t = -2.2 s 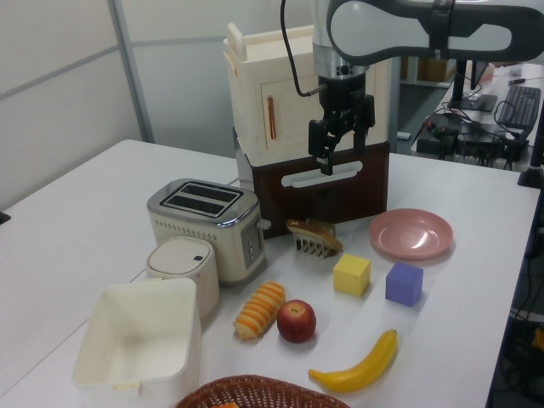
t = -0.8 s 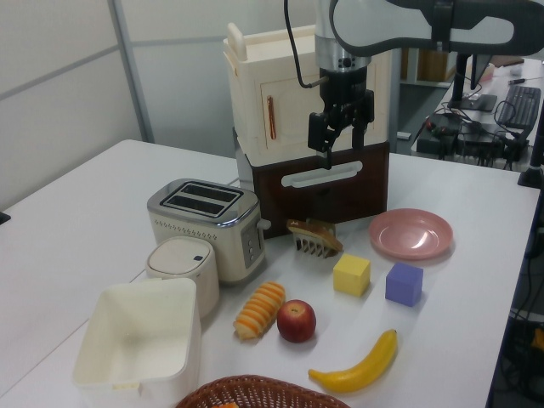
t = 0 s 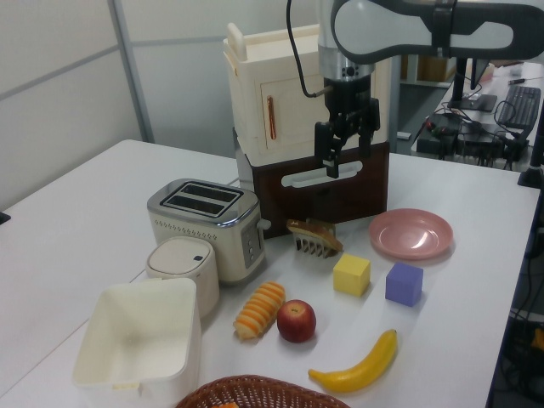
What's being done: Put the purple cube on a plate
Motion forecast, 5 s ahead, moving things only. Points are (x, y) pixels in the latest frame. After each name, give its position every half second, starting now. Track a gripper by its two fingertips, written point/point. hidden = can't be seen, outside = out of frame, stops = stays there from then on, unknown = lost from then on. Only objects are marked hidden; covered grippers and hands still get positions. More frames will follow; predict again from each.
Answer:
gripper: (364, 158)/(334, 177) (381, 168)/(352, 188) (403, 179)/(374, 197) (402, 218)/(377, 239) (418, 227)/(396, 251) (417, 237)/(399, 262) (413, 246)/(395, 271) (409, 259)/(391, 286) (415, 257)/(395, 283) stops

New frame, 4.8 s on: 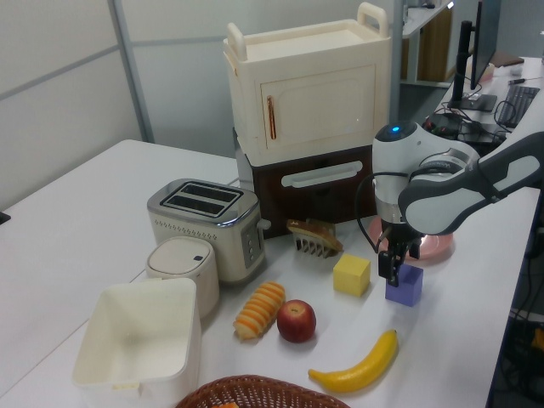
purple cube: (404, 284) (404, 284) (401, 281) (394, 256) (402, 223) (414, 213) (415, 207) (415, 207) (408, 221) stops
gripper: (414, 258)/(394, 284) (415, 268)/(397, 294) (411, 277)/(399, 293) (400, 248)/(384, 263) (413, 216)/(394, 227) (431, 209)/(411, 219) (427, 203)/(406, 211) (426, 204)/(407, 213) (432, 200)/(402, 214) (422, 201)/(391, 216) (376, 135)/(343, 148)

